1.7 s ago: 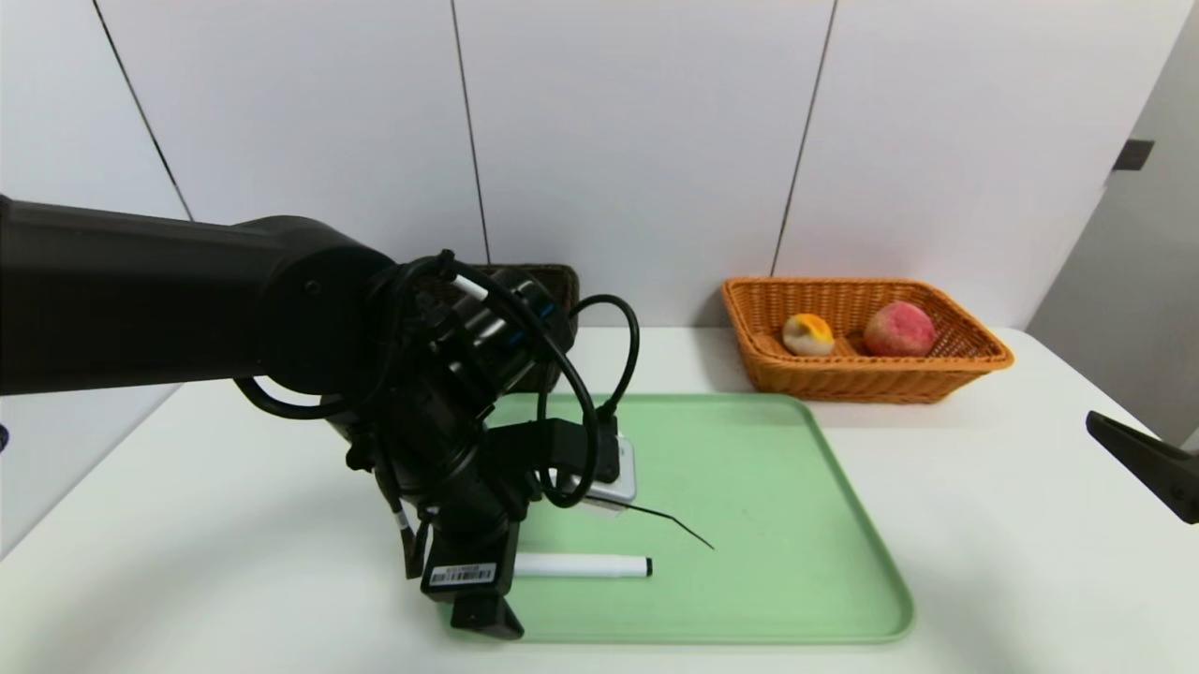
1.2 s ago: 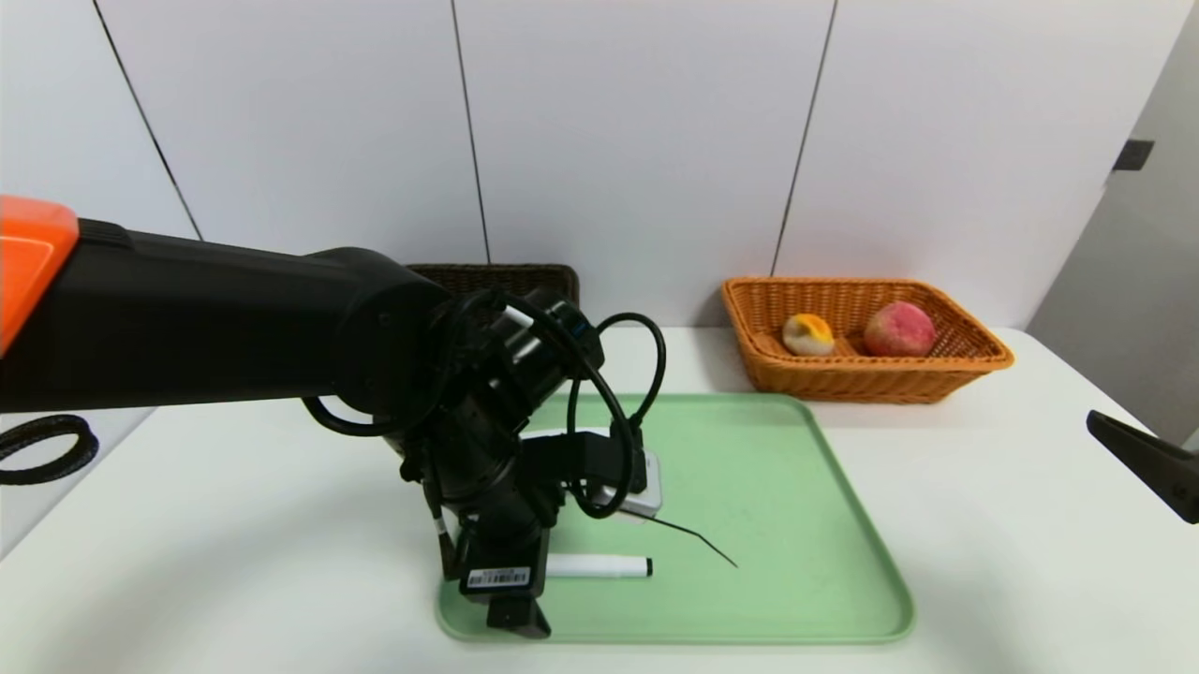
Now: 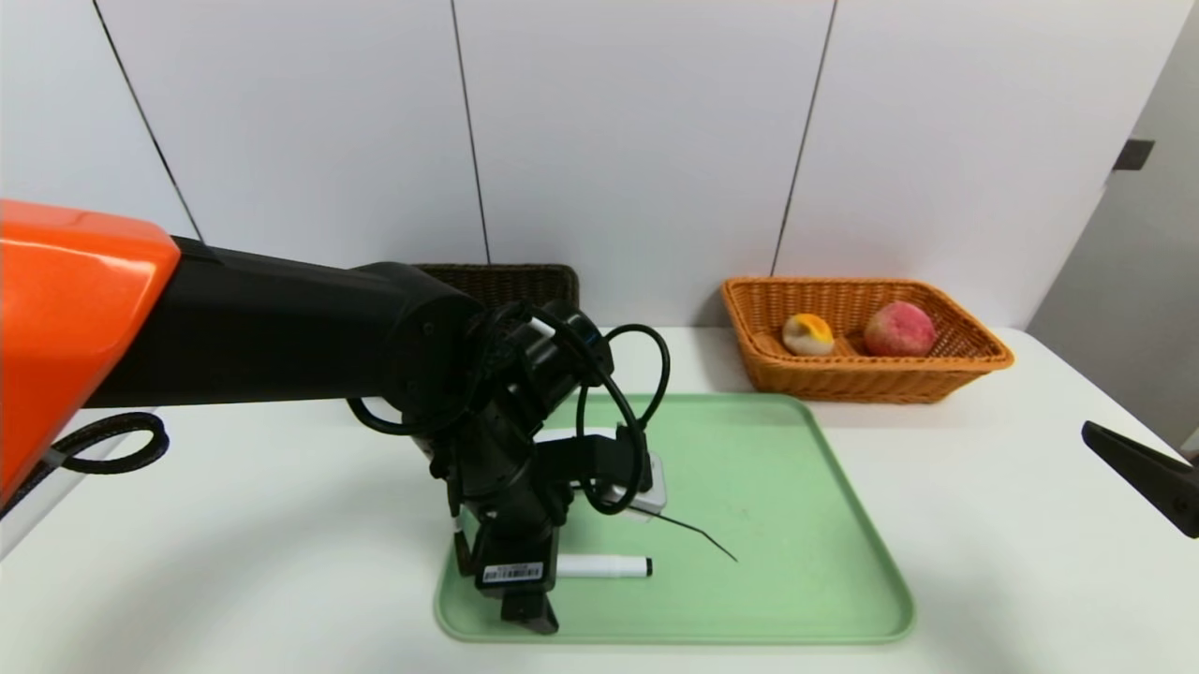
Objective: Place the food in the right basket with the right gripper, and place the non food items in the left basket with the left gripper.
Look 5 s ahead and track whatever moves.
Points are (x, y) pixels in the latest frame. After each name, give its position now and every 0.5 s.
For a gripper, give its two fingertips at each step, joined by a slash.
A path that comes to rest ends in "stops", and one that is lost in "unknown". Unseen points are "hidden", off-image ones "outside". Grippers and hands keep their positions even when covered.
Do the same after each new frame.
white marker pen: (570, 565) (570, 565) (570, 565) (577, 554) (608, 476) (607, 317) (445, 188) (392, 217) (411, 273) (427, 302) (429, 301)
robot's left gripper: (562, 508)/(556, 621) (558, 513)/(552, 626) (553, 535)/(550, 588) (553, 559)/(552, 568) (597, 477)/(598, 484) (619, 320)/(625, 325) (447, 200)/(454, 201) (388, 232)/(394, 232) (413, 280)/(418, 281) (396, 288)/(439, 289) (399, 231)/(466, 243)

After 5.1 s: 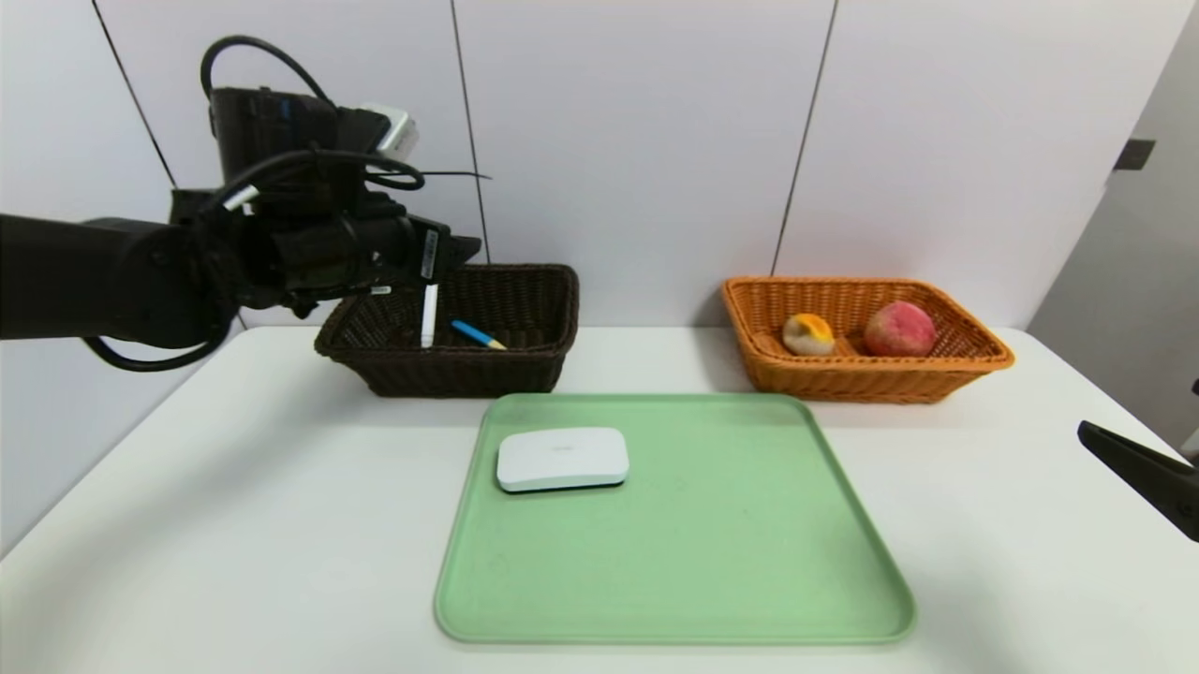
white board eraser: (562, 459) (562, 459) (562, 459) (562, 459) (562, 459) (562, 459) (562, 459) (563, 457) (563, 454) (564, 452) (607, 335)
robot's left gripper: (408, 224)/(476, 243) (505, 324)/(536, 425) (542, 373)/(543, 483) (570, 395)/(571, 492) (578, 415)/(580, 504) (566, 421)/(570, 504) (560, 423)/(566, 501) (559, 431)/(565, 507) (561, 441)/(565, 487) (563, 439)/(567, 482) (602, 308)/(628, 343)
robot's right gripper: (1087, 433)/(1197, 393) (1088, 443)/(1197, 402) (1089, 470)/(1195, 422) (1089, 473)/(1191, 426) (1097, 488)/(1197, 437) (1105, 490)/outside (1106, 492)/outside (1106, 493)/outside (1104, 496)/outside (1097, 506)/(1195, 450) (1090, 517)/(1186, 461)

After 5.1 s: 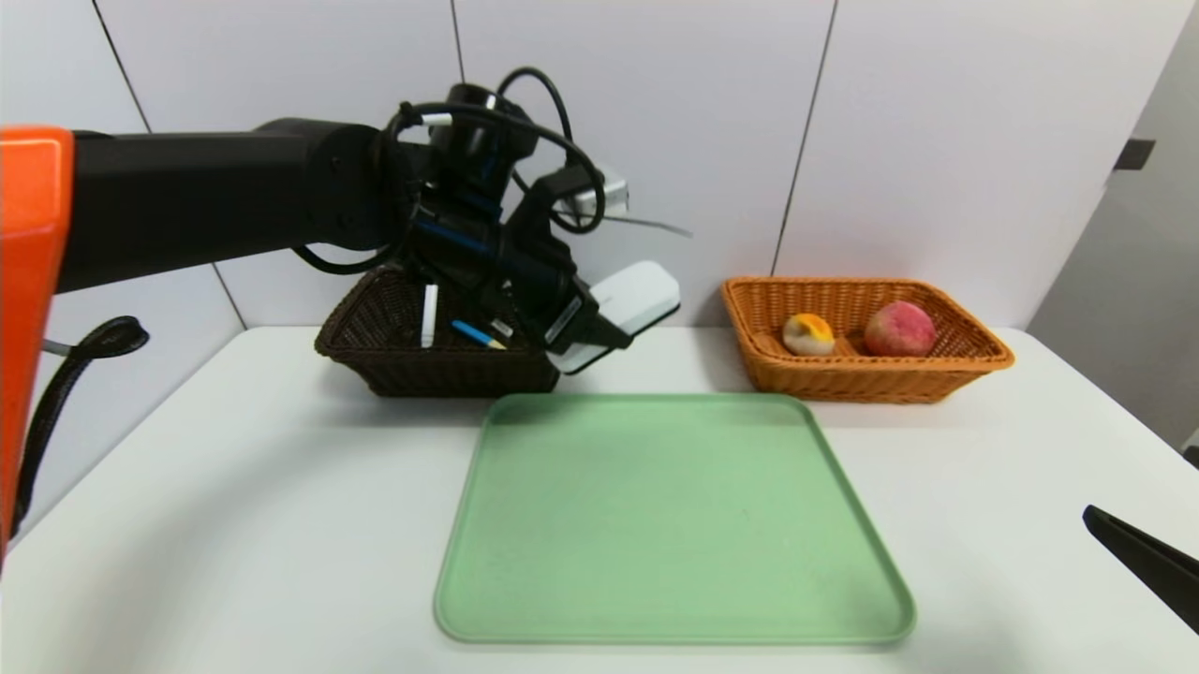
white board eraser: (614, 316) (490, 177) (476, 225) (493, 265) (503, 300) (512, 332) stops
robot's left gripper: (599, 282)/(630, 312) (462, 180)/(511, 177) (456, 232)/(502, 230) (475, 275)/(518, 275) (476, 288)/(525, 288) (462, 273)/(527, 272) (228, 186)/(329, 189) outside/(88, 357) outside/(59, 576) outside/(66, 639) outside/(107, 671)
robot's right gripper: (1090, 517)/(1186, 461) (1095, 510)/(1194, 454) (1098, 506)/outside (1097, 507)/(1197, 447) (1097, 506)/outside (1099, 504)/outside (1141, 417)/outside outside outside outside outside

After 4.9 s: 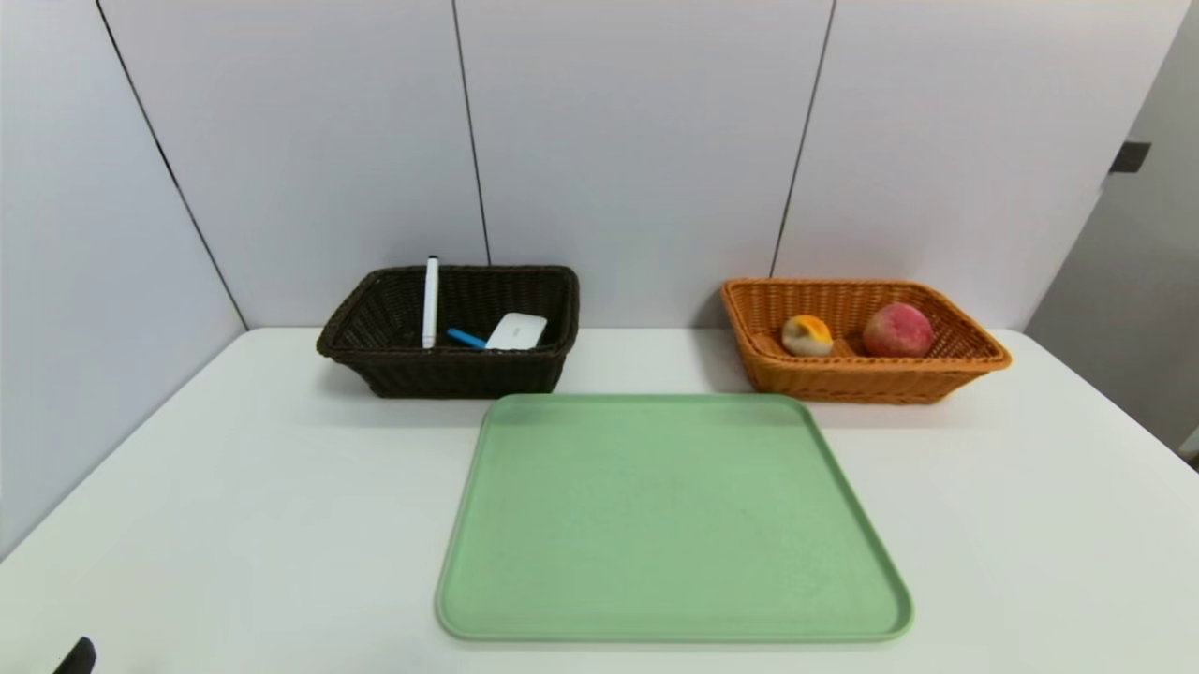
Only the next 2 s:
robot's left gripper: outside/(91, 653) outside outside outside outside
robot's right gripper: outside/(1143, 502) outside outside outside outside

